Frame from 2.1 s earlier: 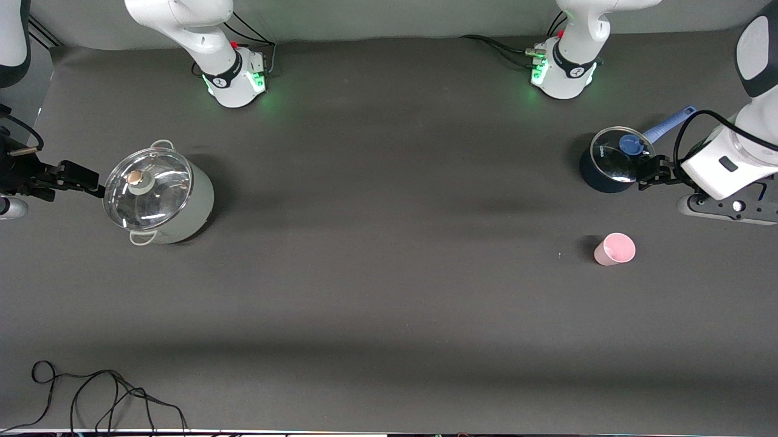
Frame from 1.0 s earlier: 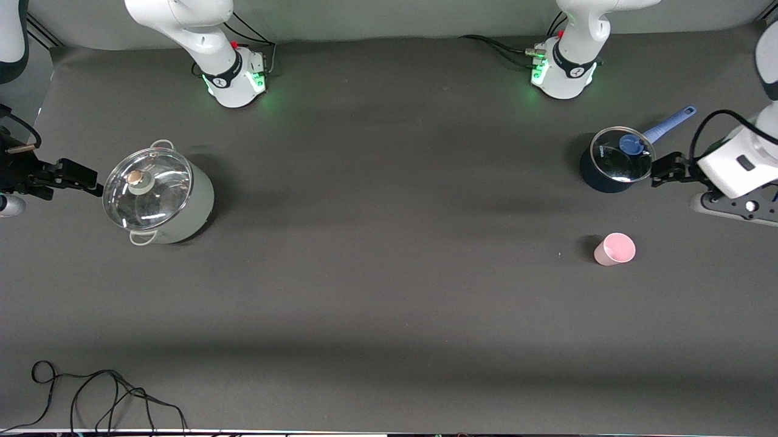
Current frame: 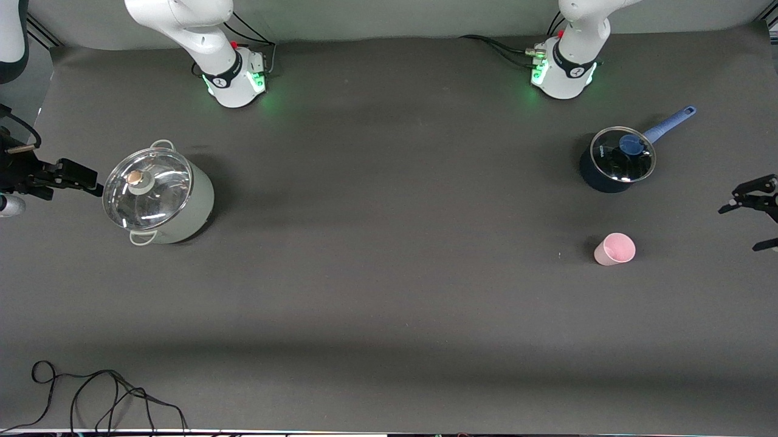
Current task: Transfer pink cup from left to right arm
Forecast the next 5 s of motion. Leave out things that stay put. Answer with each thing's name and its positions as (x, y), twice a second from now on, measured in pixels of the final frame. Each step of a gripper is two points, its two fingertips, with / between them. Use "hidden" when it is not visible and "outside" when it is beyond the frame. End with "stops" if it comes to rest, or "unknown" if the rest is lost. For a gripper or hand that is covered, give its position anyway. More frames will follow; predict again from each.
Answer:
pink cup: (615, 249) (615, 249) (615, 249) (615, 249) (615, 249) (615, 249) (615, 249) (615, 249) (581, 259) (530, 274) (479, 289)
robot's left gripper: (721, 212)/(753, 246) (715, 230)/(738, 267) (699, 239)/(718, 274) (674, 240)/(690, 273) (654, 237)/(670, 268) (641, 236)/(656, 267) (629, 237)/(644, 267) (614, 238)/(627, 268) (597, 241)/(607, 271) (562, 251)/(568, 275) (470, 277)/(475, 302)

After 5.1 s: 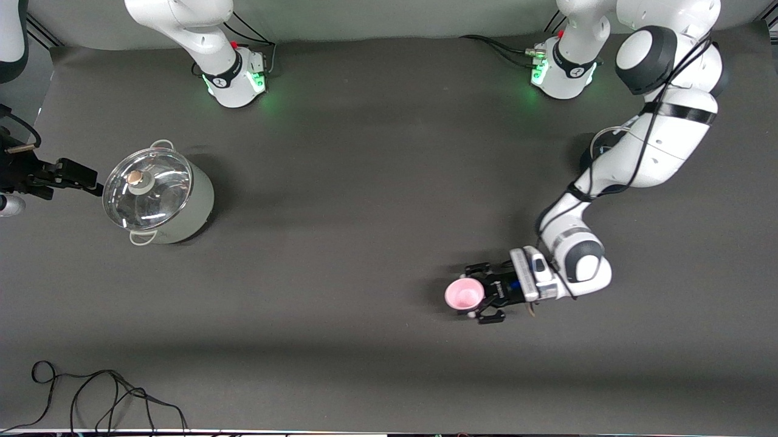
pink cup: (464, 294) (414, 293) (364, 292) (325, 267) (289, 237) stops
robot's left gripper: (451, 286)/(457, 312) (399, 290)/(406, 317) (351, 289)/(362, 319) (298, 266)/(311, 296) (272, 235)/(288, 265) stops
robot's right gripper: (54, 195)/(100, 192) (49, 180)/(93, 187) (71, 150)/(97, 178) (77, 147)/(102, 176) (86, 151)/(111, 180) (109, 161)/(136, 192) (167, 178)/(195, 210) (227, 169)/(254, 202) (247, 186)/(274, 220) (249, 202)/(274, 237) (255, 204)/(280, 238)

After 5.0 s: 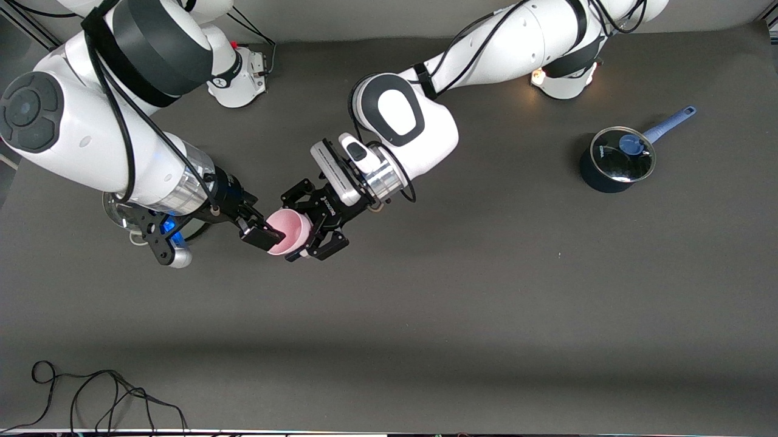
pink cup: (287, 232) (287, 232) (286, 231) (286, 231) (282, 236) (231, 252) (140, 268) (68, 273) (43, 284) (101, 305) (131, 313)
robot's left gripper: (269, 231)/(285, 260) (269, 231)/(285, 260) (268, 230)/(284, 259) (268, 229)/(283, 258) (272, 229)/(293, 267) (281, 239)/(304, 277) (361, 289)/(380, 332) (469, 293)/(476, 331) (569, 255)/(567, 293) (679, 222)/(700, 264) (721, 210)/(776, 236)
robot's right gripper: (255, 204)/(280, 238) (263, 208)/(281, 232) (272, 218)/(274, 222) (273, 219)/(273, 220) (272, 220)/(273, 221) (232, 235)/(233, 236) (94, 262)/(95, 262) outside (24, 294)/(25, 294) (85, 310)/(85, 310) (123, 320)/(124, 320)

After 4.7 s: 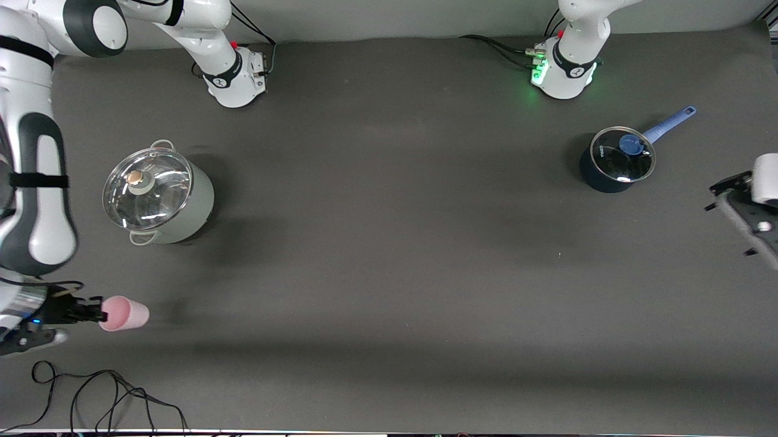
pink cup: (124, 313) (135, 313) (146, 313) stops
robot's left gripper: (709, 210)/(745, 251) (718, 210)/(777, 220) (690, 204)/(742, 209) (678, 197)/(728, 204) (659, 192)/(708, 200) (646, 193)/(698, 200) (639, 202)/(692, 211) (643, 203)/(695, 211) (645, 203)/(697, 210) (651, 202)/(703, 209) (648, 208)/(699, 214)
robot's right gripper: (103, 317)/(104, 317) (127, 319)/(128, 319) (132, 318)/(133, 318) (114, 321)/(137, 315) (78, 304)/(115, 295) (40, 259)/(84, 256) (52, 226)/(97, 227) (49, 207)/(94, 209) (53, 200)/(98, 200) stops

